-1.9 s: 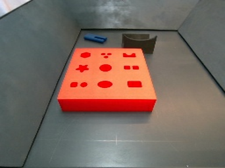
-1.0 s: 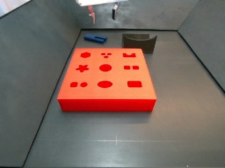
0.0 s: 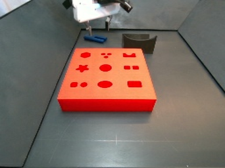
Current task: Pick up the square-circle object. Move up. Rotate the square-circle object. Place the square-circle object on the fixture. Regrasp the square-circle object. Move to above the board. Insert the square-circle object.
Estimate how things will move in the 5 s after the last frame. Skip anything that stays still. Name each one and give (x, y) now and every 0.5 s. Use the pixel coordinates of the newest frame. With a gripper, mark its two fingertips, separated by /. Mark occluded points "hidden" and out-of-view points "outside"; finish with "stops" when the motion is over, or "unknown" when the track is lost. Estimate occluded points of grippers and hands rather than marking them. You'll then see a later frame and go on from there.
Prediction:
blue square-circle peg: (95, 38) (96, 38) (97, 39) (97, 38) (97, 34) (99, 29) (100, 24) (101, 22) stops
gripper: (107, 31)/(92, 36) (104, 37)/(91, 42) (101, 38)/(95, 41) (101, 38)/(95, 41) (101, 36)/(95, 39) (101, 28)/(95, 31) (105, 24)/(98, 26) (105, 22)/(98, 24) stops

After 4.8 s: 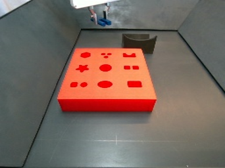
gripper: (106, 22)/(98, 24) (106, 22)/(97, 24) (106, 23)/(97, 23) (106, 23)/(98, 23) (105, 24)/(99, 22) (103, 24)/(100, 22) (102, 25)/(102, 22) (100, 25)/(103, 22) (99, 24)/(104, 22) stops

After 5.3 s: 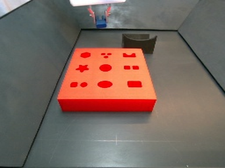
blue square-circle peg: (101, 22) (100, 26) (100, 33) (101, 38) (101, 41) stops
gripper: (97, 23)/(106, 23) (97, 27)/(106, 26) (97, 34)/(106, 34) (97, 39)/(106, 39) (98, 42)/(106, 41) (93, 42)/(112, 41) (93, 32)/(112, 31) (92, 25)/(112, 23) (92, 28)/(111, 23) (94, 29)/(109, 23) (97, 30)/(106, 23)

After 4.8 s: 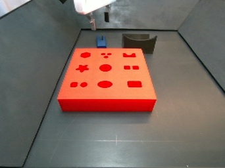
blue square-circle peg: (101, 42) (101, 42) (101, 42) (101, 42) (101, 42) (101, 42) (101, 42) (101, 42) (101, 42) (101, 42) (101, 37)
gripper: (96, 29)/(107, 23) (99, 30)/(104, 22) (102, 30)/(101, 23) (106, 29)/(98, 23) (109, 28)/(95, 24) (111, 27)/(93, 25) (111, 26)/(92, 26) (111, 28)/(91, 29) (111, 36)/(92, 37) (111, 41)/(92, 41) (106, 43)/(98, 43)

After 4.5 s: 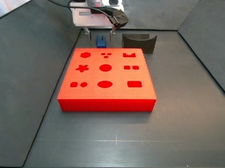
blue square-circle peg: (101, 42) (101, 37) (100, 32) (100, 27) (99, 19) (99, 10) (103, 5) (108, 0) (120, 0) (129, 1) (137, 2)
gripper: (111, 41)/(92, 41) (106, 43)/(98, 43) (106, 35)/(97, 35) (106, 28)/(98, 29) (106, 19)/(97, 20) (106, 10)/(97, 11) outside/(96, 0) outside outside outside (143, 4)/(132, 5)

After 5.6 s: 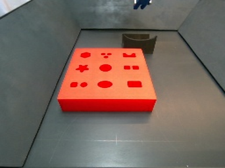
blue square-circle peg: (142, 1) (142, 6) (141, 26) (139, 39) (139, 42) stops
gripper: (149, 4)/(138, 5) (148, 10)/(137, 11) (146, 28)/(136, 28) (149, 41)/(131, 41) (153, 32)/(131, 31) (156, 15)/(133, 14) (161, 4)/(135, 2) (161, 2)/outside (160, 2)/outside (159, 0)/outside outside

